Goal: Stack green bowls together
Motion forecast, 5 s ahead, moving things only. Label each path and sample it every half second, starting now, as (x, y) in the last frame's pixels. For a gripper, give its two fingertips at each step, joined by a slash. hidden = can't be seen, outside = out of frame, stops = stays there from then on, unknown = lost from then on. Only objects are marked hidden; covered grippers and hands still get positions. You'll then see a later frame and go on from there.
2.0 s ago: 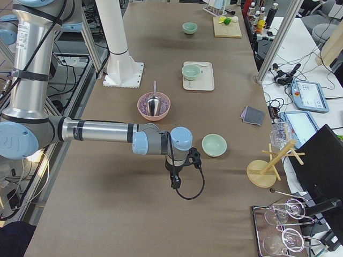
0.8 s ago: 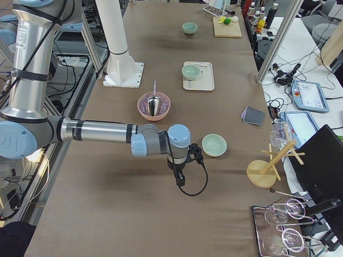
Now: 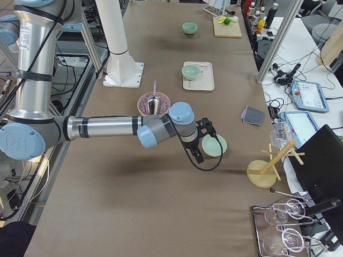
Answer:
green bowl: (190, 28) (190, 28) (190, 28) (190, 28) (190, 28) (190, 28) (190, 28) (190, 29) (190, 29) (191, 30) (194, 35)
robot's left gripper: outside outside (196, 3)/(193, 7) (195, 14)/(192, 19) (193, 20)/(191, 23) (192, 23)/(190, 25) (192, 24)/(191, 25) (192, 25)/(192, 25) (192, 25)/(192, 25) stops
robot's right gripper: (192, 144)/(201, 159) (197, 133)/(205, 148) (197, 133)/(201, 148) stops

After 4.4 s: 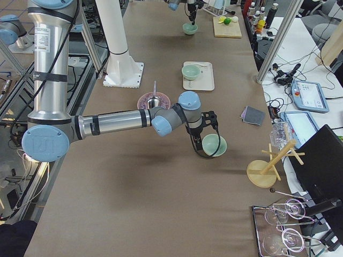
green bowl: (190, 29) (193, 33) (196, 38) (197, 45) (194, 57) (193, 67) (191, 69) stops
robot's left gripper: (192, 25)/(192, 25) (193, 26)/(193, 26) (197, 29)/(197, 29) (198, 40)/(198, 40) (194, 51)/(194, 51) (192, 60)/(192, 60) (190, 63)/(190, 63) stops

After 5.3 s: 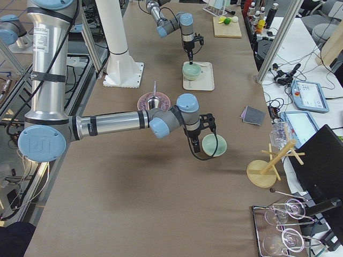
green bowl: (214, 145) (214, 145) (214, 145) (214, 145) (214, 145) (214, 145) (214, 145) (214, 145) (214, 142) (215, 138) (215, 134)
robot's left gripper: (191, 64)/(191, 64) (191, 65)/(191, 65) (192, 63)/(192, 66) (192, 55)/(192, 59) (195, 31)/(192, 34) (191, 12)/(187, 16) (189, 8)/(185, 12) stops
robot's right gripper: (193, 136)/(197, 151) (193, 136)/(197, 151) (193, 136)/(197, 151) (193, 138)/(197, 153) (199, 142)/(203, 156) (213, 147)/(216, 161) (216, 152)/(218, 164) (214, 152)/(216, 161) (212, 152)/(213, 159) (212, 154)/(213, 159) (215, 147)/(216, 148)

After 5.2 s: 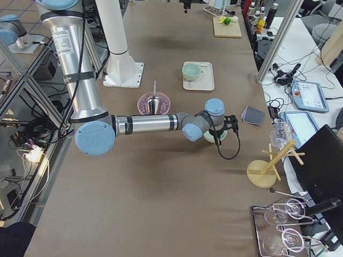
green bowl: (215, 132) (209, 111) (203, 90) (198, 73) (195, 67) (193, 66) (193, 67) stops
robot's left gripper: (188, 9)/(185, 13) (187, 10)/(184, 14) (186, 4)/(183, 8) outside stops
robot's right gripper: (217, 140)/(217, 140) (218, 114)/(218, 115) (207, 95)/(207, 95) (198, 81)/(198, 82) (193, 72)/(193, 73) (193, 71)/(193, 72) (192, 73)/(192, 74) stops

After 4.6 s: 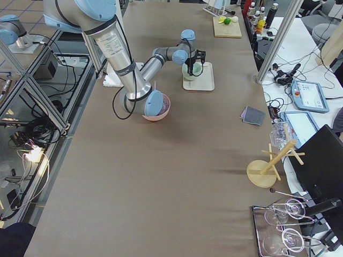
robot's right gripper: (191, 75)/(191, 76) (191, 74)/(191, 76) (195, 68)/(194, 77) (204, 79)/(206, 90) (206, 114)/(210, 127) (194, 153)/(196, 169) (185, 166)/(187, 184) (182, 169)/(184, 186) stops

